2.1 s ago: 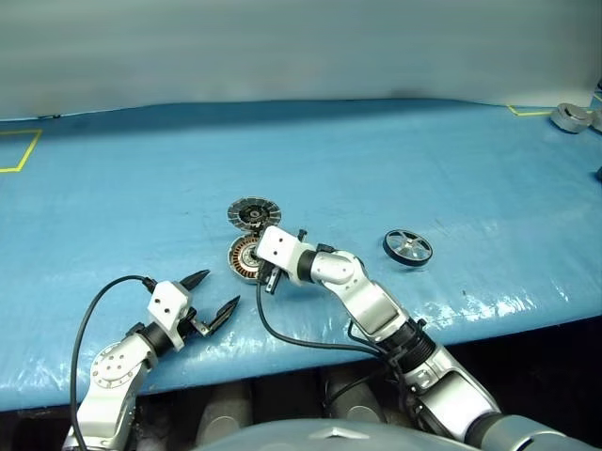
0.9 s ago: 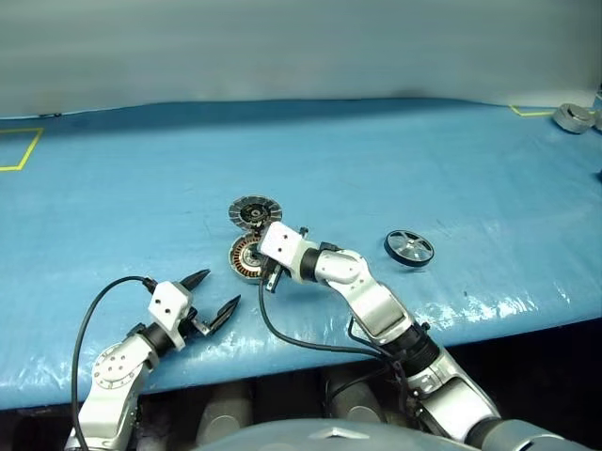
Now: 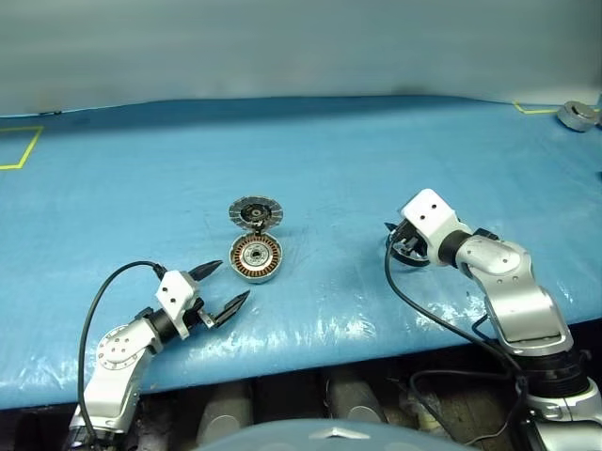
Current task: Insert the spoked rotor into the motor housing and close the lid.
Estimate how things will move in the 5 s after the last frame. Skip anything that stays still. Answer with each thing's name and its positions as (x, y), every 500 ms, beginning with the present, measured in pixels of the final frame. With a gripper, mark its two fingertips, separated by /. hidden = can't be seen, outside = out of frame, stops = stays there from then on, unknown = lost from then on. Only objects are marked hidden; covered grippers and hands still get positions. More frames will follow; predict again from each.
spoked rotor: (408, 247) (412, 248) (412, 250) (410, 253) (375, 244) (319, 236) (279, 247) (260, 244) (257, 241) (276, 242) (304, 227)
left gripper: (223, 261)/(250, 290) (221, 264)/(248, 293) (221, 264)/(248, 293) (219, 267)/(246, 295) (218, 267)/(246, 295) (217, 267)/(243, 296) stops
right gripper: (386, 241)/(385, 223) (424, 243)/(436, 237) (411, 260)/(415, 247) (404, 265)/(412, 251) (376, 256)/(382, 241) (324, 250)/(329, 232) (285, 259)/(289, 241) (266, 255)/(269, 238) (264, 254)/(266, 238) (284, 238)/(287, 222) (311, 207)/(319, 193)

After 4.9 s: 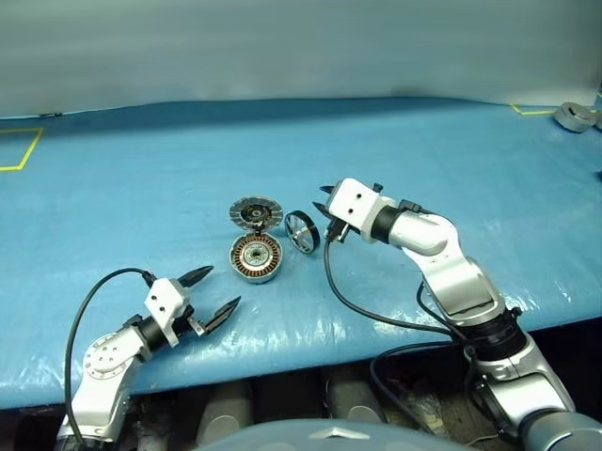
spoked rotor: (302, 231) (311, 212) (309, 213) (308, 214) (308, 215) (308, 215) (303, 217) (301, 217) (306, 216) (304, 218) (300, 223)
right gripper: (312, 202)/(320, 188) (306, 228)/(318, 214) (307, 229)/(318, 215) (309, 226)/(316, 214) (307, 225)/(314, 215) (305, 225)/(312, 216) (315, 222)/(322, 214) (320, 219)/(326, 210) (312, 220)/(315, 210) (312, 229)/(316, 223) (309, 230)/(312, 225)

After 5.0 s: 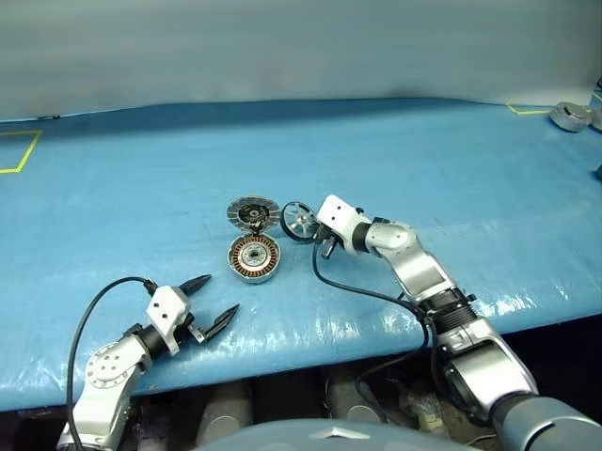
spoked rotor: (300, 223) (317, 225) (339, 200) (306, 222) (282, 234) (262, 245) (258, 247) (255, 249) (252, 256) stops
right gripper: (309, 230)/(312, 225) (326, 234)/(330, 229) (347, 215)/(350, 210) (317, 233)/(320, 228) (295, 242)/(297, 237) (274, 251)/(277, 246) (271, 252)/(274, 247) (269, 253)/(271, 248) (269, 260)/(273, 242) (270, 245)/(272, 240) (257, 242)/(259, 240)

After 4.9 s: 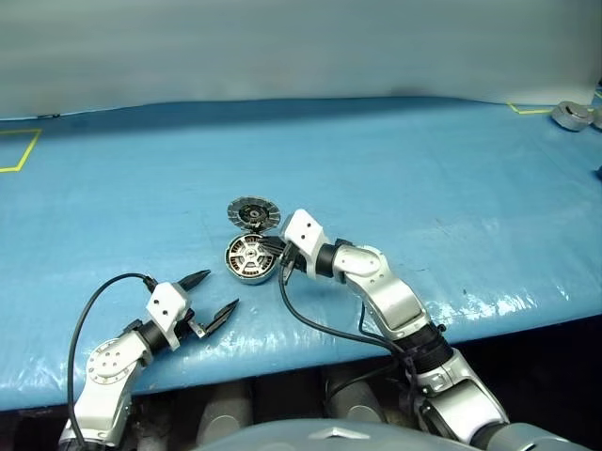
round metal lid: (255, 213) (255, 213) (255, 213) (255, 213) (255, 213) (247, 244) (247, 255) stops
left gripper: (211, 271)/(239, 299) (210, 271)/(238, 299) (210, 270)/(238, 299) (201, 268)/(231, 295) (190, 264)/(222, 289) (187, 271)/(221, 295) (193, 258)/(226, 284) (203, 258)/(235, 284) (205, 262)/(236, 288) stops
right gripper: (257, 241)/(259, 239) (258, 246)/(259, 243) (261, 245)/(263, 242) (324, 209)/(327, 206) (264, 190)/(266, 187) (245, 239)/(247, 236) (247, 249)/(249, 246) (255, 247)/(261, 237) (237, 255)/(252, 232) (235, 260)/(249, 237) (231, 263)/(246, 235)

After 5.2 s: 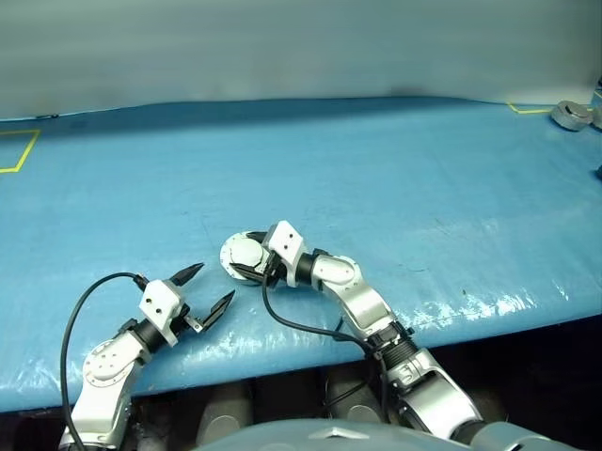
round motor housing: (247, 260) (247, 260) (247, 260) (249, 261) (253, 262) (253, 262) (254, 262) (257, 261) stops
round metal lid: (246, 256) (247, 256) (247, 257) (248, 258) (253, 258) (253, 258) (254, 258) (257, 257) stops
left gripper: (204, 263)/(235, 289) (202, 266)/(234, 292) (202, 267)/(233, 292) (202, 268)/(233, 293) (203, 267)/(234, 292) (214, 252)/(234, 266) (227, 257)/(236, 263) (237, 260)/(241, 262) stops
right gripper: (229, 264)/(245, 235) (231, 266)/(245, 237) (231, 267)/(243, 238) (232, 268)/(244, 239) (237, 268)/(249, 239) (236, 268)/(248, 239) (238, 267)/(250, 238) (243, 266)/(258, 237) (262, 269)/(282, 245) (274, 268)/(290, 264) (274, 260)/(279, 270)

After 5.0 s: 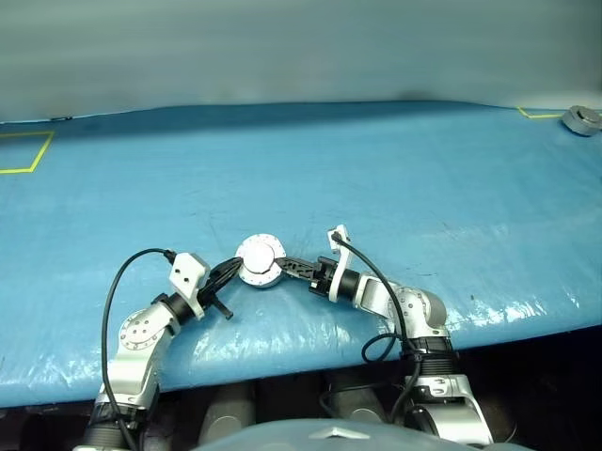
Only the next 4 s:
round motor housing: (261, 262) (271, 234) (278, 200) (245, 217) (235, 224) (205, 220) (151, 218) (132, 230) (138, 229)
round metal lid: (261, 259) (270, 230) (277, 197) (244, 214) (234, 222) (203, 217) (149, 214) (130, 227) (136, 225)
left gripper: (239, 257)/(243, 259) (232, 246)/(239, 248) (229, 228)/(239, 232) (251, 211)/(249, 227) (244, 205)/(243, 223) (206, 199)/(211, 217) (141, 196)/(153, 214) (117, 198)/(143, 204) (127, 181)/(168, 173)
right gripper: (274, 260)/(279, 270) (288, 231)/(291, 242) (298, 198)/(300, 211) (268, 213)/(274, 224) (266, 220)/(274, 231) (279, 210)/(285, 221) (289, 208)/(294, 219) (298, 205)/(311, 211) (307, 196)/(331, 194)

